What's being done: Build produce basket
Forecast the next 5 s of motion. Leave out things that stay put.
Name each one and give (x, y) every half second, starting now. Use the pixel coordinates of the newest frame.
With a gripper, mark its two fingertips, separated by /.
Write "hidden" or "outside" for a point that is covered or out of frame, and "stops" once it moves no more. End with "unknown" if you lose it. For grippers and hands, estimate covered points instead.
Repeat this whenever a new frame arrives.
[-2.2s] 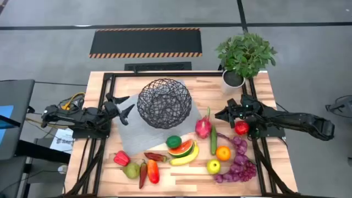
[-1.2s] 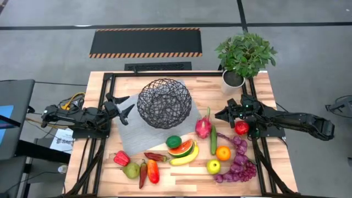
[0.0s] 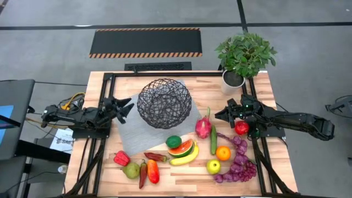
pink dragon fruit: (203, 126) (203, 126) (203, 126) (203, 126) (203, 126) (203, 126) (206, 127) (209, 122) (197, 111) (181, 102) (177, 104)
robot's left gripper: (131, 99)/(134, 104) (130, 98)/(132, 100) (131, 99)/(132, 100) (129, 96)/(129, 97) (129, 97)/(129, 98) stops
robot's right gripper: (215, 117)/(215, 115) (214, 120)/(214, 119) (213, 113)/(213, 112) (210, 97)/(211, 92) (208, 107)/(216, 104) (203, 116)/(213, 114) (208, 116)/(208, 116) (206, 111)/(206, 111) (193, 92)/(193, 92) (170, 90)/(170, 90) (167, 94)/(167, 94)

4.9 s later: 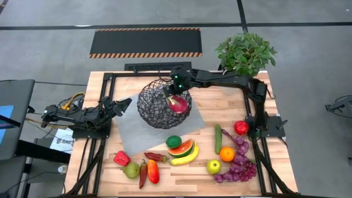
robot's right gripper: (167, 93)/(167, 93) (167, 97)/(168, 97) (167, 92)/(171, 90) (184, 108)/(189, 102) (220, 129)/(228, 122) (240, 141)/(252, 139) (240, 140)/(251, 139) (239, 126)/(252, 125) (235, 122)/(249, 126) (235, 121)/(248, 126) (229, 125)/(242, 130)

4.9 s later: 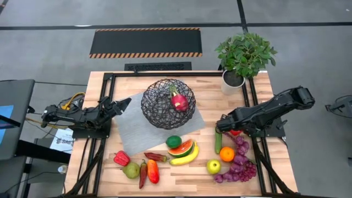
red pomegranate: (235, 129) (235, 129) (228, 125) (198, 104) (173, 106) (170, 114) (175, 115) stops
green cucumber: (218, 139) (218, 139) (212, 140) stops
robot's left gripper: (130, 99)/(131, 99) (130, 98)/(131, 99) (130, 98)/(131, 99) (130, 98)/(131, 99) (130, 98)/(131, 98) (129, 98)/(131, 98) (130, 99)/(132, 99) (130, 99)/(131, 99) (130, 99)/(132, 99) (132, 101)/(133, 101) (135, 106)/(135, 108)
robot's right gripper: (228, 124)/(241, 129) (229, 125)/(241, 130) (224, 123)/(235, 126) (195, 105)/(204, 105) (168, 106)/(175, 102) (169, 118)/(175, 111) (173, 120)/(179, 112) (173, 121)/(180, 111) (174, 121)/(182, 111) (176, 124)/(182, 112) (189, 150)/(190, 134)

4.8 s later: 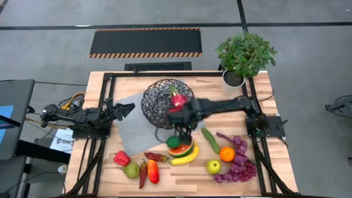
yellow banana: (187, 157) (187, 157) (187, 157) (187, 157) (189, 159) (190, 160) (191, 160) (185, 152) (164, 110) (155, 105) (157, 108)
robot's right gripper: (184, 139)/(188, 124) (196, 156)/(197, 139) (202, 164)/(206, 149) (191, 163)/(192, 148) (193, 166)/(193, 152) (194, 166)/(193, 154) (196, 163)/(195, 155) (190, 165)/(189, 159) (164, 112)/(167, 109) (152, 108)/(156, 107) (154, 113)/(158, 112)

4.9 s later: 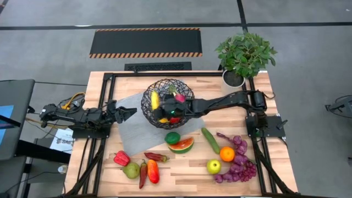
green cucumber: (211, 140) (211, 140) (211, 140) (211, 140) (211, 140) (211, 140) (211, 140) (200, 134) (181, 119) (159, 102) (161, 108)
robot's right gripper: (154, 112)/(158, 112) (154, 113)/(160, 111) (157, 123)/(162, 118) (187, 158)/(188, 147) (195, 154)/(198, 140) (206, 144)/(214, 134) (209, 144)/(216, 137) (202, 140)/(205, 137) (168, 107)/(171, 104) (157, 105)/(161, 102) (157, 106)/(164, 102)

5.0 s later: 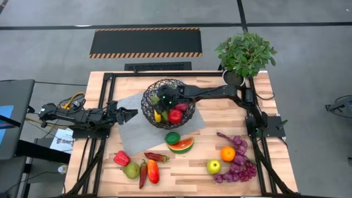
watermelon slice: (181, 146) (181, 146) hidden hidden (181, 146) (181, 148) (181, 150) (181, 149) (174, 131) (161, 106) (159, 108)
robot's right gripper: (157, 106)/(164, 102) (177, 128)/(180, 120) (189, 153)/(189, 142) (183, 158)/(182, 148) (182, 153)/(181, 143) (184, 153)/(183, 140) (184, 155)/(184, 143) (187, 156)/(186, 149) (175, 140)/(175, 134) (156, 109)/(161, 106) (154, 107)/(159, 106)

